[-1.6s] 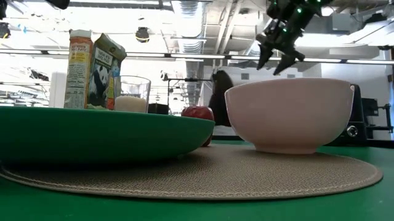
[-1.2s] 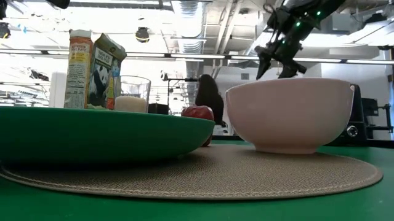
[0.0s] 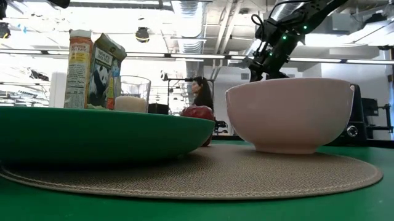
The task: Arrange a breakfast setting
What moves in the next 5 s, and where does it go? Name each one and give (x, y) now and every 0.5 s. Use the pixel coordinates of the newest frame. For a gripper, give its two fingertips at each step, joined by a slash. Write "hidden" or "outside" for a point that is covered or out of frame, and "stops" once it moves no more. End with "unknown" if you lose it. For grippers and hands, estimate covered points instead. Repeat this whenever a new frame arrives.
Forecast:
spoon with green and white handle: hidden hidden hidden hidden hidden hidden (257, 81) (254, 44) (250, 11) hidden hidden
robot's right gripper: (247, 90)/(257, 94) (248, 89)/(254, 91) (250, 90)/(252, 91) (250, 90)/(250, 90) (243, 85)/(243, 85) (246, 78)/(247, 78) (252, 59)/(253, 59) (248, 6)/(249, 6) outside outside outside

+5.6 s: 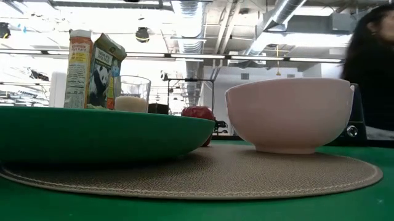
spoon with green and white handle: hidden hidden hidden hidden (123, 9) (131, 9) (138, 10) (140, 10) (140, 11) (140, 11) hidden

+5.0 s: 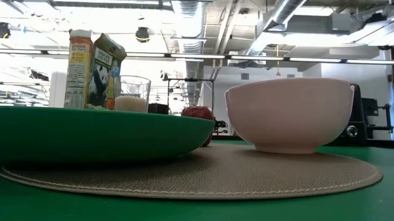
spoon with green and white handle: hidden hidden hidden hidden hidden hidden hidden (132, 1) (137, 4) (143, 9) (145, 12)
robot's left gripper: outside outside outside outside outside outside outside outside outside outside (161, 2)/outside

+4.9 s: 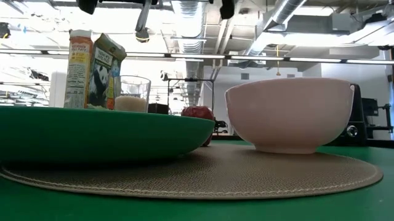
spoon with green and white handle: (144, 11) (150, 17) (151, 18) (180, 10) (258, 6) (332, 17) (355, 53) (362, 90) (360, 119) (359, 131) (358, 139)
robot's left gripper: outside (164, 6)/(166, 5) (164, 7)/(167, 4) outside outside outside outside outside (132, 6)/outside stops
robot's right gripper: outside outside outside outside outside outside/(312, 0) (347, 52)/(347, 55) (366, 99)/(368, 101) (358, 126)/(360, 128) (343, 136)/(345, 138) (337, 148)/(341, 152)

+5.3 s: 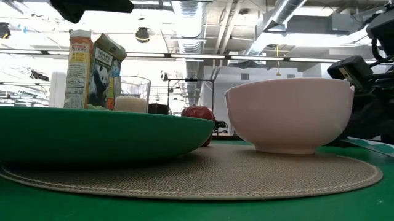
robot's right gripper: (337, 149)/(341, 153) (334, 146)/(345, 157) (345, 144)/(355, 154) (367, 110)/(374, 122) (385, 114)/(391, 123) (351, 152)/(358, 155) (350, 161)/(356, 163) (374, 155)/(376, 156) outside outside (381, 158)/(387, 157)

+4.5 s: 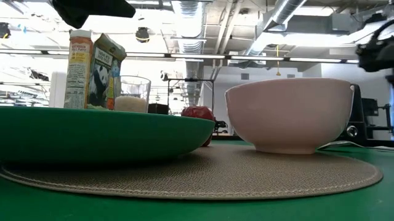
spoon with green and white handle: (360, 147) (360, 147) (368, 129) (370, 102) (368, 32) hidden hidden hidden hidden hidden hidden
robot's left gripper: (134, 12)/outside (134, 12)/outside (134, 12)/outside (134, 12)/outside (138, 11)/outside outside outside outside outside outside (211, 22)/(212, 19)
robot's right gripper: outside (381, 158)/(387, 157) outside (391, 110)/(392, 111) (339, 28)/(339, 31) outside outside outside outside outside outside/(221, 2)

